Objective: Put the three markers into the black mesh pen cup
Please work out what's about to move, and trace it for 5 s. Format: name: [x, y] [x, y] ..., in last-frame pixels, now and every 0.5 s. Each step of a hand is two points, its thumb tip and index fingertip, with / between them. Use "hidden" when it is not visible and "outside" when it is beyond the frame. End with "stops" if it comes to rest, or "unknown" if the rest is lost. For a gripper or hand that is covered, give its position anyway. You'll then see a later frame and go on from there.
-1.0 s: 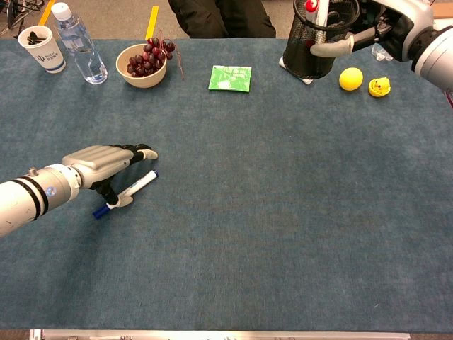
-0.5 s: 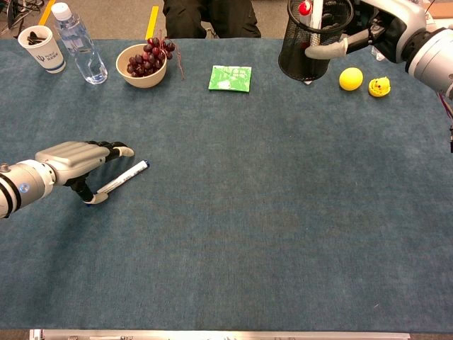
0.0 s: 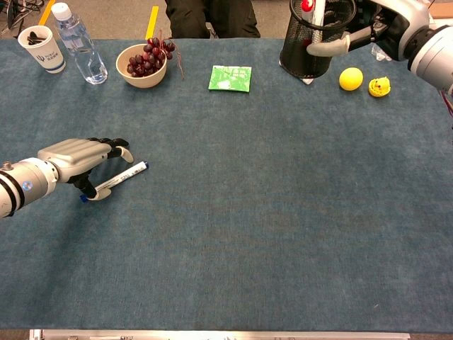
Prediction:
blue-capped white marker: [115, 182] [114, 186] [112, 193] [112, 193] [112, 193] [112, 194] [113, 195] [113, 196] [114, 196] [117, 187] [120, 167]
black mesh pen cup: [314, 34] [316, 32] [316, 31] [317, 32] [320, 32] [320, 32] [323, 31] [323, 32] [322, 33] [322, 33] [304, 45]
red-capped white marker: [307, 33] [309, 31] [309, 30] [310, 30] [314, 30] [315, 31] [318, 29] [317, 30] [317, 31] [316, 32] [299, 46]
black-capped white marker: [318, 23] [319, 22] [320, 21] [320, 21] [324, 21] [324, 22] [328, 22] [327, 22] [327, 23] [326, 24] [309, 35]
blue and white snake puzzle: hidden hidden hidden hidden [237, 4] hidden [226, 16] [217, 15] [221, 17] [216, 18] [214, 16]
left robot hand: [110, 192]/[132, 161] [114, 191]/[129, 170] [119, 192]/[127, 182] [128, 195]/[139, 180] [134, 191]/[146, 176] [131, 196]/[142, 180] [133, 201]/[144, 185] [135, 200]/[143, 187] [136, 201]/[143, 188] [138, 195]/[143, 184] [134, 166]/[137, 153]
right robot hand: [307, 49]/[308, 14] [309, 48]/[309, 12] [309, 47]/[310, 12] [310, 47]/[310, 12] [314, 47]/[314, 12] [314, 48]/[314, 13] [317, 47]/[317, 12] [317, 47]/[317, 12] [316, 48]/[316, 13] [315, 49]/[315, 13] [298, 63]/[294, 23]
human hand on the left: outside outside outside outside outside outside [215, 5]/[216, 13] [209, 7]/[210, 17] [213, 11]/[216, 21] [205, 7]/[206, 15] [209, 4]/[206, 13]
human hand on the right: outside outside outside outside outside outside [224, 1]/[226, 7] [220, 7]/[221, 16] [221, 8]/[221, 20] [218, 11]/[214, 24] [219, 8]/[222, 21]

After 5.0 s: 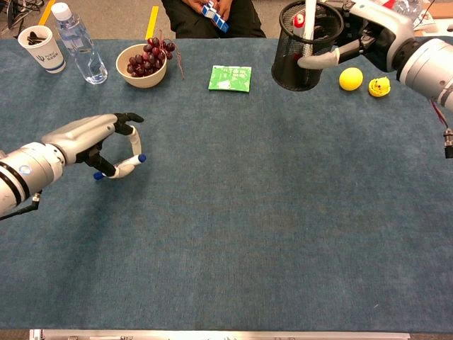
blue-capped white marker: [120, 167] [102, 103] [81, 44] [99, 39] [120, 55] [151, 92] [189, 115] [209, 130] [221, 142] [232, 147] [233, 146]
black mesh pen cup: [304, 45] [247, 83] [200, 119] [170, 131] [154, 132] [153, 127] [180, 122] [202, 137] [214, 146] [224, 152] [225, 152]
red-capped white marker: [299, 46] [243, 86] [198, 124] [167, 136] [150, 136] [151, 129] [178, 125] [199, 139] [211, 151] [222, 156] [225, 157]
black-capped white marker: [309, 35] [251, 72] [202, 108] [173, 121] [156, 121] [154, 115] [177, 107] [197, 122] [210, 135] [220, 141] [220, 140]
blue and white snake puzzle: [214, 16] [234, 8] [247, 12] [244, 9] [248, 6] [248, 8] [247, 8] [239, 6] [234, 11] [227, 11] [245, 22]
left robot hand: [134, 166]/[137, 153] [105, 93]/[107, 75] [76, 27]/[76, 6] [89, 14]/[88, 1] [112, 31]/[117, 13] [132, 60]/[140, 40] [118, 70]/[134, 32] [109, 80]/[126, 40] [108, 93]/[126, 55] [107, 97]/[124, 57] [90, 98]/[106, 56]
right robot hand: [298, 63]/[294, 23] [243, 101]/[233, 59] [196, 136]/[185, 96] [166, 148]/[157, 107] [147, 148]/[143, 106] [148, 143]/[143, 99] [175, 139]/[170, 94] [198, 154]/[194, 107] [212, 166]/[204, 118] [230, 169]/[216, 116] [265, 157]/[251, 93]
human hand on the left: [209, 4]/[206, 13] [222, 6]/[225, 14] [230, 9]/[231, 18] [223, 9]/[224, 19] [228, 6]/[226, 18] [228, 7]/[227, 19] [226, 7]/[226, 17] [217, 2]/[220, 9] [216, 3]/[215, 11] [217, 3]/[217, 11] [236, 11]/[236, 24]
human hand on the right: [219, 8]/[222, 21] [231, 8]/[228, 22] [245, 8]/[241, 21] [241, 4]/[237, 16] [240, 2]/[237, 13] [241, 3]/[237, 13] [245, 5]/[242, 17] [240, 8]/[238, 21] [238, 7]/[236, 23] [233, 12]/[231, 27] outside

